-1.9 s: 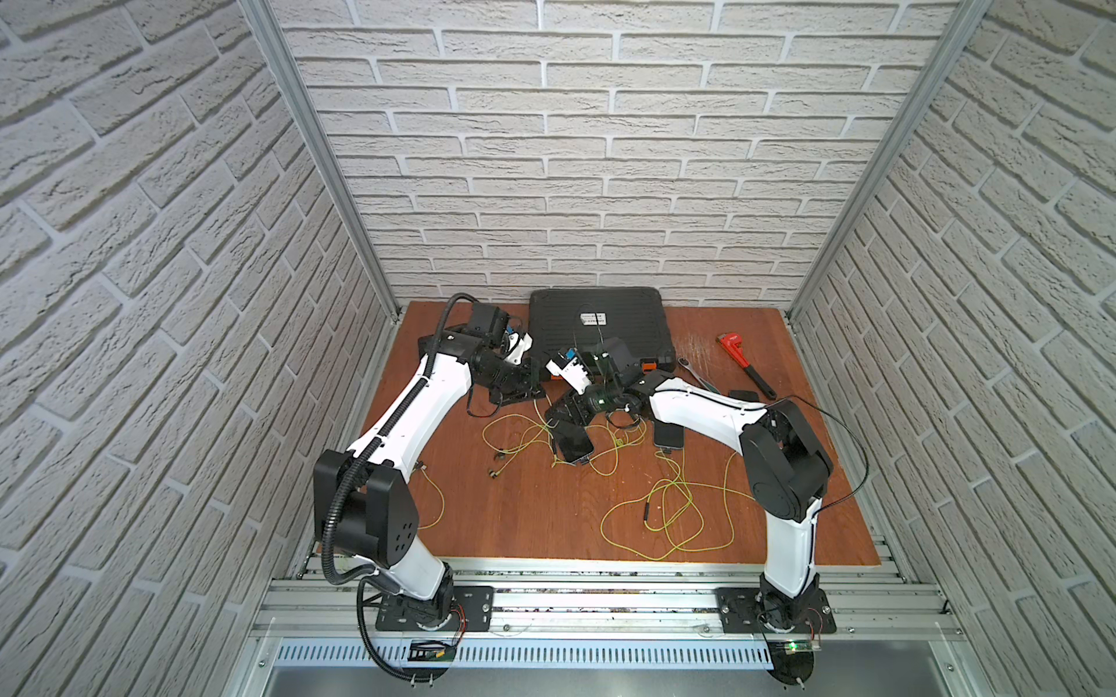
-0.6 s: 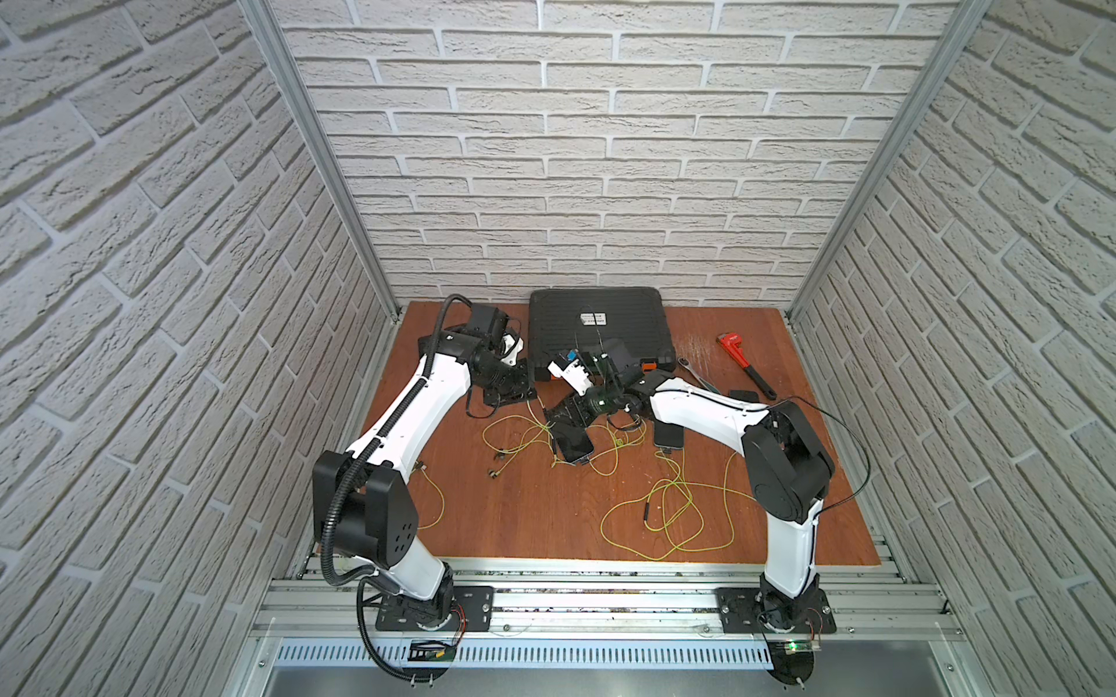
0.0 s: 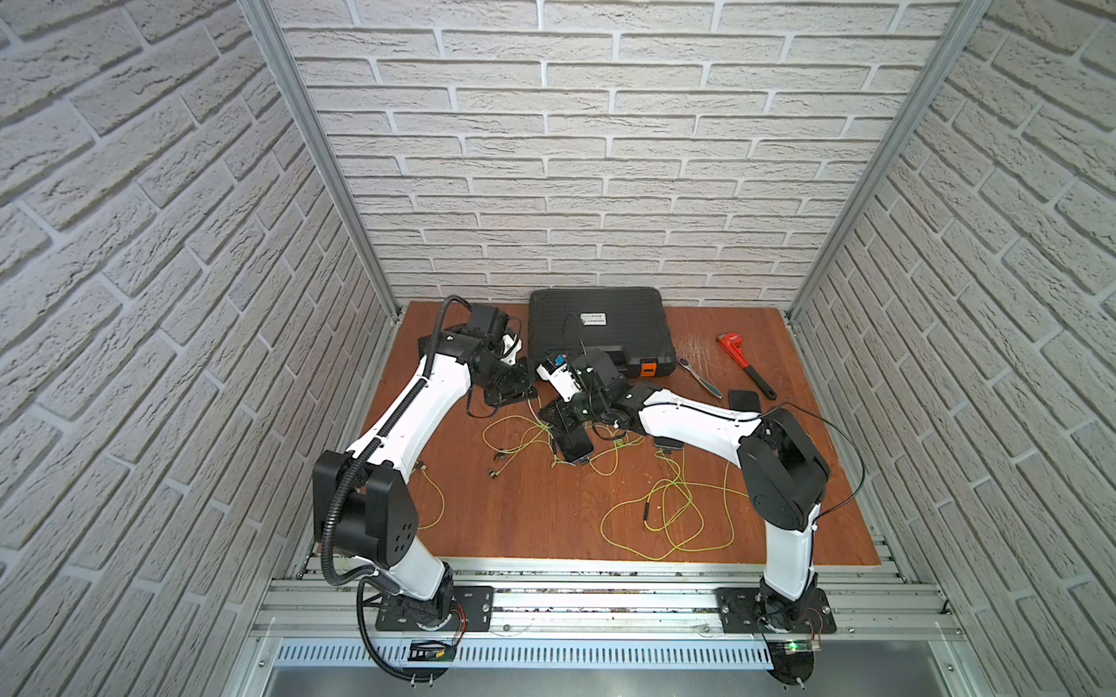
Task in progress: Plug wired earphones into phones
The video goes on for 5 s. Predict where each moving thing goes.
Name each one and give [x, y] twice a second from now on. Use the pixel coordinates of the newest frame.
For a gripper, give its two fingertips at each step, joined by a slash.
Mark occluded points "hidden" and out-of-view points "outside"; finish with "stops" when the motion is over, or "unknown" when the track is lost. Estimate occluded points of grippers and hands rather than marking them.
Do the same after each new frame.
robot's left gripper: [535, 395]/[536, 394] [534, 396]/[535, 395] [534, 395]/[535, 395] [537, 392]/[538, 391] [537, 391]/[538, 390] [524, 391]/[544, 377] [527, 382]/[533, 375] [550, 377]/[556, 359] [562, 364]/[562, 355] [560, 358]/[560, 358] [554, 358]/[554, 358]
robot's right gripper: [540, 414]/[544, 411] [544, 410]/[546, 409] [540, 413]/[548, 407] [538, 404]/[545, 399] [544, 399]/[547, 397] [544, 400]/[545, 399] [559, 384]/[560, 384] [559, 370]/[559, 370] [555, 369]/[555, 369] [556, 364]/[556, 364] [566, 386]/[570, 384]

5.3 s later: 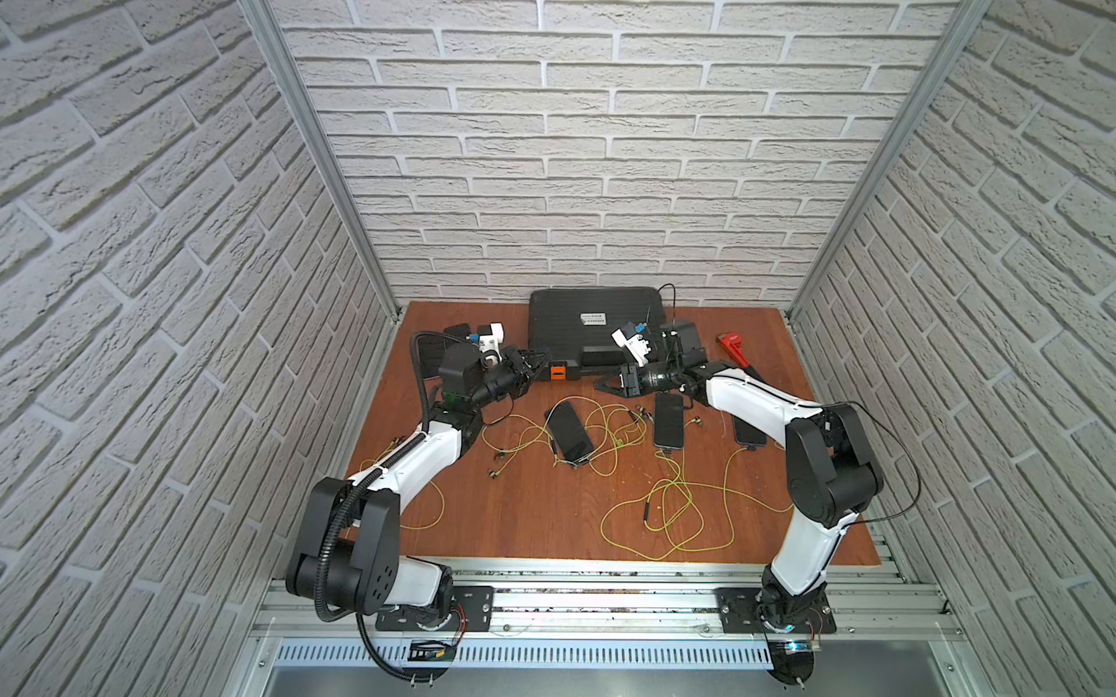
robot's left gripper: [550, 354]/[550, 353] [541, 405]/[547, 398] [528, 434]/[534, 426] [531, 430]/[536, 423] [532, 428]/[538, 421] [539, 413]/[545, 404] [549, 403]/[556, 387] [565, 403]/[568, 385] [571, 400]/[573, 390] [568, 392]/[569, 391] [562, 388]/[563, 387]
robot's right gripper: [594, 387]/[600, 386] [605, 424]/[613, 418] [602, 440]/[606, 432] [600, 423]/[607, 417] [606, 416]/[607, 415] [600, 384]/[601, 384] [586, 372]/[586, 372] [572, 356]/[572, 356] [574, 355]/[574, 355] [586, 367]/[587, 367] [602, 386]/[616, 383]

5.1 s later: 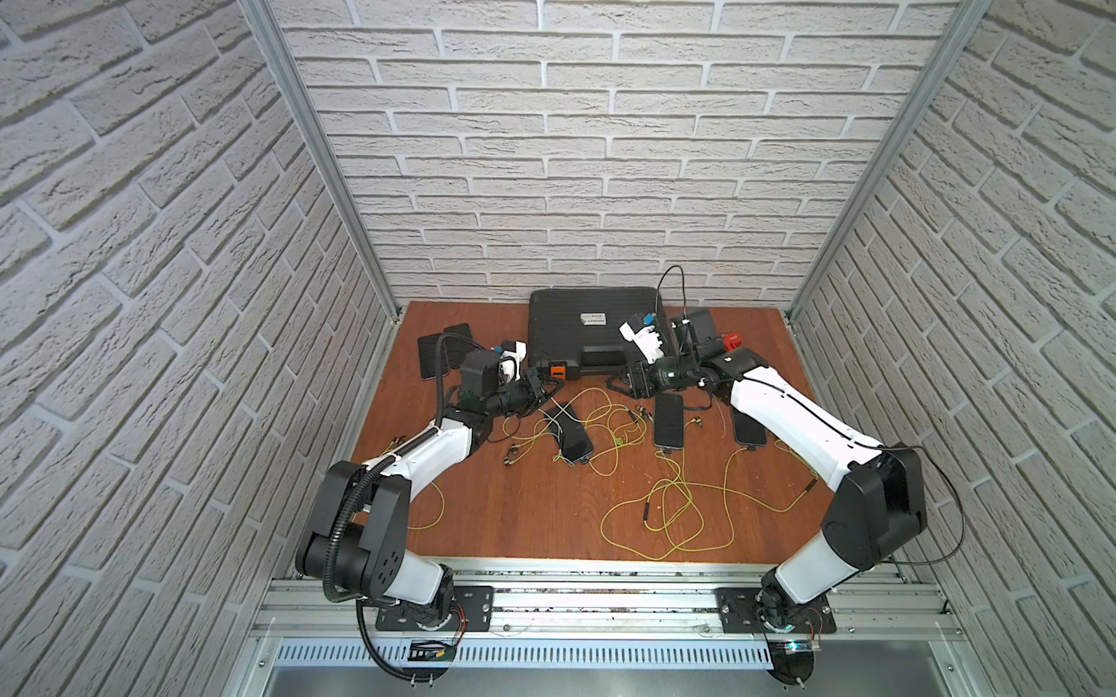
robot's left gripper: [563, 385]/[564, 384] [575, 376]/[576, 375] [576, 370]/[577, 370] stops
robot's right gripper: [606, 385]/[617, 381] [570, 397]/[576, 391] [560, 390]/[563, 387] [562, 389]/[562, 389] [569, 380]/[569, 379] [567, 378]/[568, 378] [565, 381]/[565, 381] [564, 380]/[568, 380] [580, 368]/[581, 369] [574, 367]/[575, 369] [571, 367]/[571, 368]

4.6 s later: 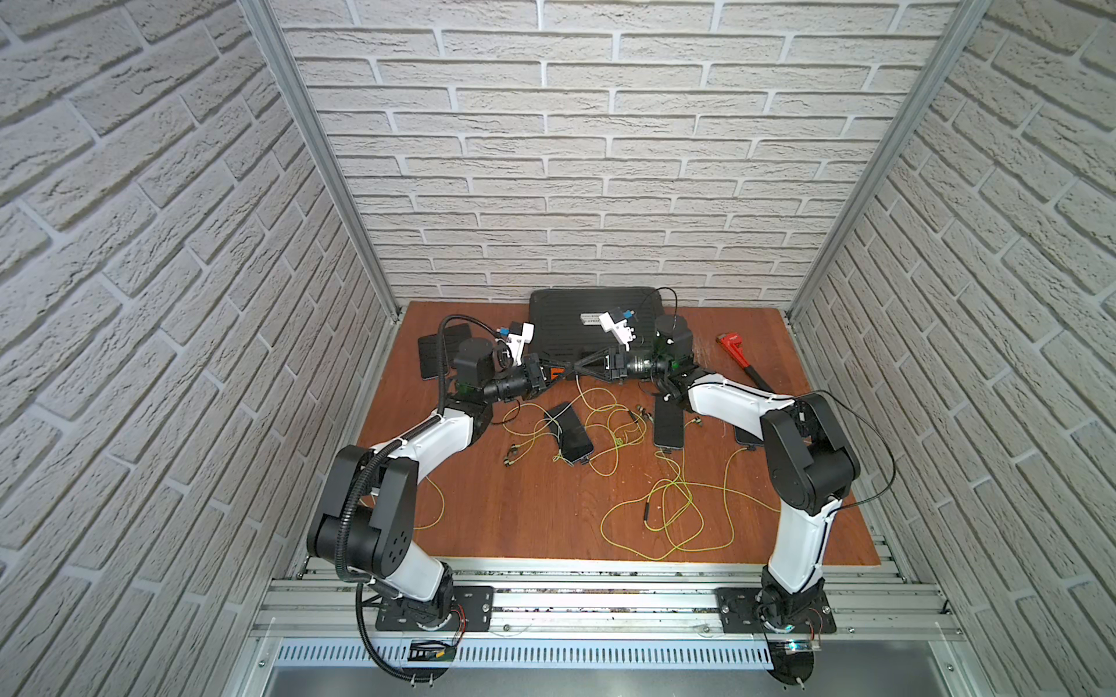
black smartphone: [460, 345] [460, 345] [460, 345] hidden [460, 345] [461, 345] [462, 345] [465, 346] [475, 362] [486, 381] [490, 387]
robot's left gripper: [570, 368]/[571, 368] [569, 367]/[570, 367] [567, 366]/[568, 365] [471, 336]/[497, 319] [446, 335]/[472, 323] [451, 355]/[475, 345] [449, 356]/[480, 343] [454, 359]/[479, 352] [468, 380]/[495, 375] [473, 392]/[504, 388] [478, 390]/[505, 388]
robot's right gripper: [574, 366]/[574, 368] [571, 367]/[571, 368] [571, 366]/[571, 367] [580, 377]/[581, 377] [588, 406]/[589, 406] [595, 409]/[597, 408] stops

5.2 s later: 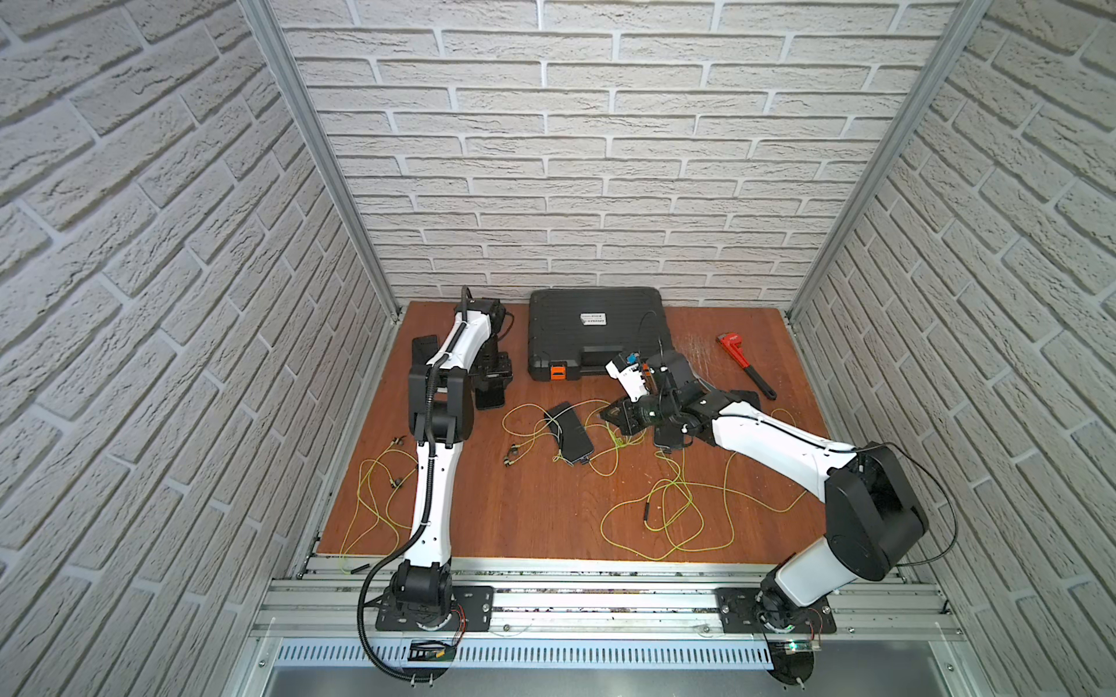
black smartphone: [490, 387] [493, 404] [495, 406] [498, 397] [513, 385] [525, 382] stops
robot's left gripper: [478, 392]/[505, 389] [481, 410]/[511, 405] [484, 411]/[512, 405] [478, 395]/[504, 378] [511, 401]/[521, 372] [529, 398]/[529, 367] stops
robot's right gripper: [601, 415]/[603, 414] [605, 416]/[606, 416] [608, 412]/[610, 411] [584, 415]/[585, 414] [555, 414]/[557, 412] [559, 396]/[561, 395] [555, 390]/[557, 389] stops

